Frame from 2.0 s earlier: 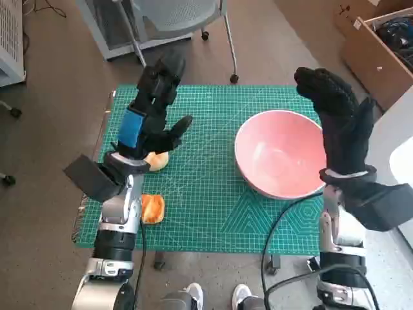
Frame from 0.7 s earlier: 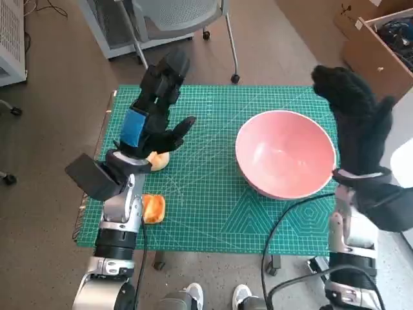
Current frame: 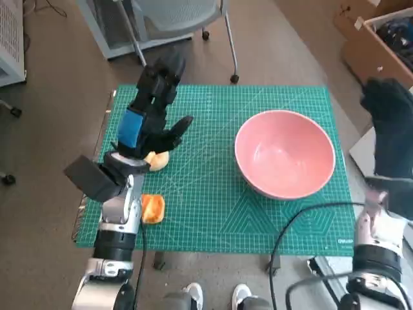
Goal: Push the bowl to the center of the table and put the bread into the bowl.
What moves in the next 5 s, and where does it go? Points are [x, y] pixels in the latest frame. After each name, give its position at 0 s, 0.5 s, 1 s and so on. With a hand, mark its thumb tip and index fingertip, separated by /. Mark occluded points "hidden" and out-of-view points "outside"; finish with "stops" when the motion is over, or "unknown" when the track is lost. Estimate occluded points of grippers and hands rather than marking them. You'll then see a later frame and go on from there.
pink bowl: [285, 155] [285, 155] [285, 155] [265, 160] [251, 160] [237, 158] [230, 158] stops
left robot hand: [192, 118]/[179, 53] [190, 118]/[176, 53] [184, 120]/[172, 54] [174, 122]/[159, 56] [168, 126]/[151, 60] [162, 130]/[143, 64] [161, 131]/[140, 64] [161, 133]/[140, 65] [161, 133]/[141, 65] [160, 134]/[140, 62] [145, 155]/[138, 86]
right robot hand: [412, 110]/[372, 81] [412, 123]/[381, 103] [387, 124]/[355, 117] [351, 118]/[322, 113] [329, 109]/[300, 107] [310, 101]/[282, 100] [301, 96]/[273, 96] [310, 88]/[280, 87] [342, 73]/[302, 60] [365, 84]/[302, 58] [369, 85]/[301, 57]

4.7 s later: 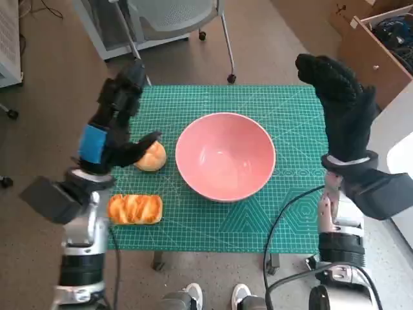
long ridged bread: [137, 209] [137, 209] [137, 209] [137, 209] [137, 209] [139, 208] [142, 206] [144, 207] [143, 211] [144, 181] [182, 145]
left robot hand: [159, 134]/[139, 61] [137, 166]/[138, 99] [123, 197]/[139, 136] [121, 217]/[143, 161] [125, 226]/[148, 176] [133, 229]/[156, 182] [144, 226]/[165, 183] [146, 226]/[169, 189] [141, 228]/[167, 197] [141, 199]/[171, 166] [178, 164]/[210, 129]
right robot hand: [372, 88]/[302, 57] [367, 84]/[300, 56] [361, 81]/[297, 55] [358, 78]/[294, 55] [360, 76]/[293, 54] [363, 76]/[295, 53] [365, 76]/[296, 52] [367, 76]/[298, 52] [369, 78]/[300, 53] [366, 83]/[299, 58] [368, 82]/[301, 57]

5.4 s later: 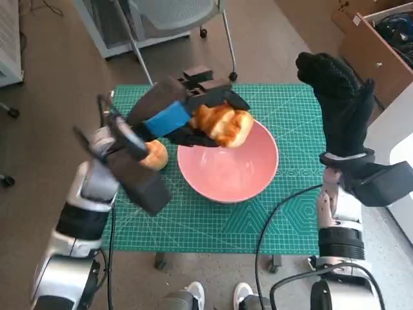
long ridged bread: [221, 123] [237, 141] [243, 157] [243, 160] stops
round bread bun: [152, 155] hidden hidden hidden hidden [152, 155] [152, 155] [152, 155] [152, 155] [152, 155] [150, 147]
left robot hand: [216, 143]/[249, 107] [231, 161]/[262, 131] [222, 165]/[256, 121] [201, 158]/[230, 105] [178, 150]/[202, 89] [157, 143]/[175, 75] [157, 155]/[175, 93] [160, 168]/[179, 117] [154, 173]/[175, 133] [155, 170]/[174, 141] [151, 162]/[170, 139]
right robot hand: [371, 81]/[303, 56] [378, 92]/[309, 63] [387, 95]/[318, 64] [383, 94]/[315, 64] [376, 93]/[310, 64] [370, 92]/[305, 64] [368, 89]/[303, 63] [369, 90]/[304, 64] [379, 87]/[310, 61] stops

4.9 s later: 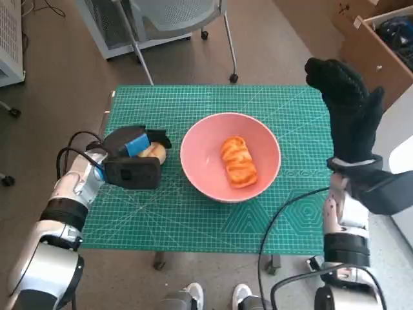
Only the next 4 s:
round bread bun: [150, 153] [153, 107] [192, 99] [220, 134] [213, 159] [212, 173] stops
left robot hand: [150, 168]/[170, 146] [158, 125]/[175, 95] [195, 120]/[219, 86] [220, 155]/[247, 129] [220, 158]/[249, 116] [218, 146]/[241, 88] [207, 107]/[204, 32] [187, 99]/[173, 27] [178, 97]/[166, 26]
right robot hand: [381, 88]/[312, 61] [378, 88]/[309, 62] [376, 92]/[309, 66] [380, 95]/[312, 68] [384, 97]/[315, 68] [386, 97]/[316, 67] [383, 91]/[312, 63] [375, 85]/[306, 58] [373, 83]/[304, 58]

